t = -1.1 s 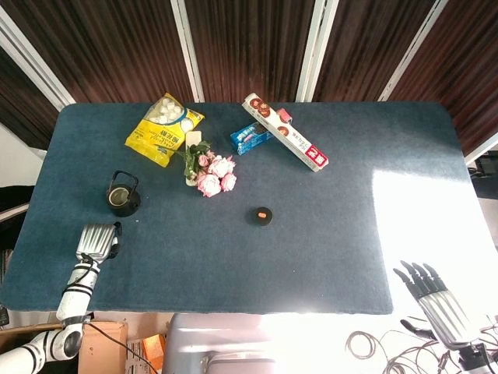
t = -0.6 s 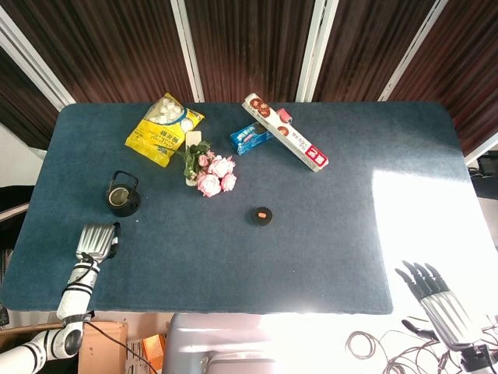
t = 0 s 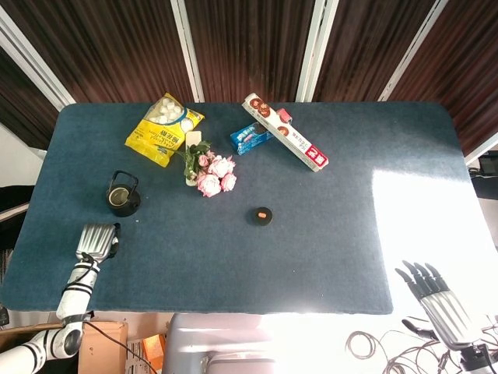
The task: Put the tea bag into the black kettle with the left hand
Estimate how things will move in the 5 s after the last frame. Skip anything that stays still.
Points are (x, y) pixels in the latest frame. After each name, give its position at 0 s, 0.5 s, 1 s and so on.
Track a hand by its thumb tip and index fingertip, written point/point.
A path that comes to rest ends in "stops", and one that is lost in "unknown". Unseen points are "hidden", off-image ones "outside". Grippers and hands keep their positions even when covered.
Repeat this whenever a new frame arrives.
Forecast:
left robot hand: (118, 228)/(117, 224) (116, 226)/(115, 223) (115, 224)/(113, 222) (115, 215)/(113, 213) (110, 190)/(108, 187) (98, 161)/(95, 157) (99, 155)/(96, 151) (108, 169)/(105, 164) (118, 206)/(120, 187) (126, 239)/(130, 204) (121, 230)/(119, 197)

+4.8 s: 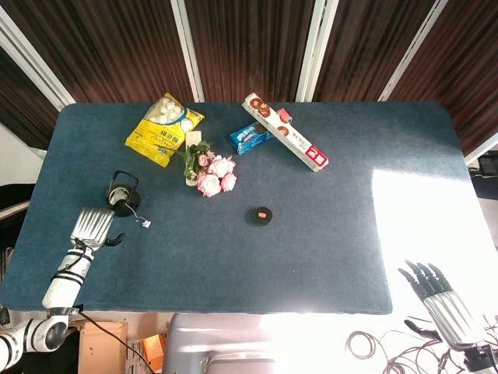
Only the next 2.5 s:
left robot hand: (124, 234)/(122, 200) (118, 225)/(115, 193) (117, 223)/(114, 197) (117, 222)/(114, 199) (117, 229)/(110, 187) (89, 291)/(83, 240)

